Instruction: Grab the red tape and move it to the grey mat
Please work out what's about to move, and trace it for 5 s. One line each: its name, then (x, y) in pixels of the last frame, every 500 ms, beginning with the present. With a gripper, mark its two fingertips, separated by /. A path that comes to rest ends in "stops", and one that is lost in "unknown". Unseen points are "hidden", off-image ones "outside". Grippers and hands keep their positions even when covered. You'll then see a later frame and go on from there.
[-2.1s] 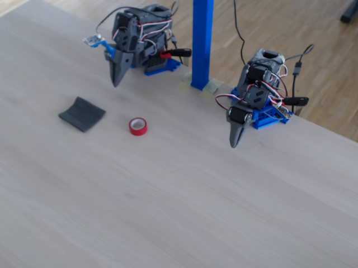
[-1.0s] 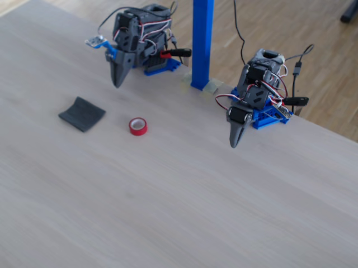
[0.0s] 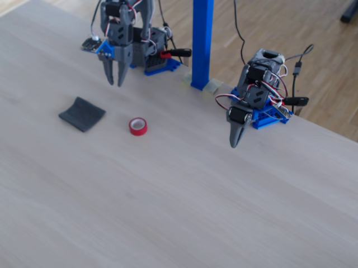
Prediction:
red tape roll: (138, 126) (138, 126) (138, 126) (138, 126) (138, 126) (138, 126) (138, 126) (138, 126) (138, 126) (135, 123) (117, 106)
left gripper: (111, 84)/(119, 86) (112, 100)/(121, 102) (114, 114)/(125, 116) (117, 120)/(128, 121) (121, 122)/(132, 124) (124, 122)/(136, 124) (126, 123)/(138, 125) (126, 123)/(137, 125) (125, 127)/(135, 127) (125, 123)/(131, 124) (107, 105)/(113, 107)

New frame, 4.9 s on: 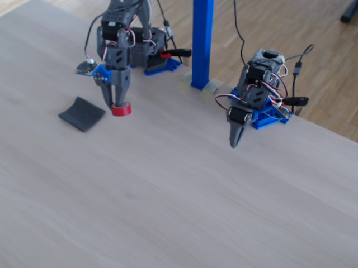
red tape roll: (121, 109) (99, 94) (82, 91) (75, 100) (78, 111) (79, 114) stops
left gripper: (111, 108)/(117, 110) (91, 92)/(96, 95) (74, 88)/(80, 91) (67, 97)/(73, 100) (70, 108)/(75, 111) (71, 111)/(77, 114) (71, 108)/(78, 111) (82, 99)/(86, 102) (92, 90)/(95, 92) (102, 88)/(104, 89) (113, 87)/(115, 88)

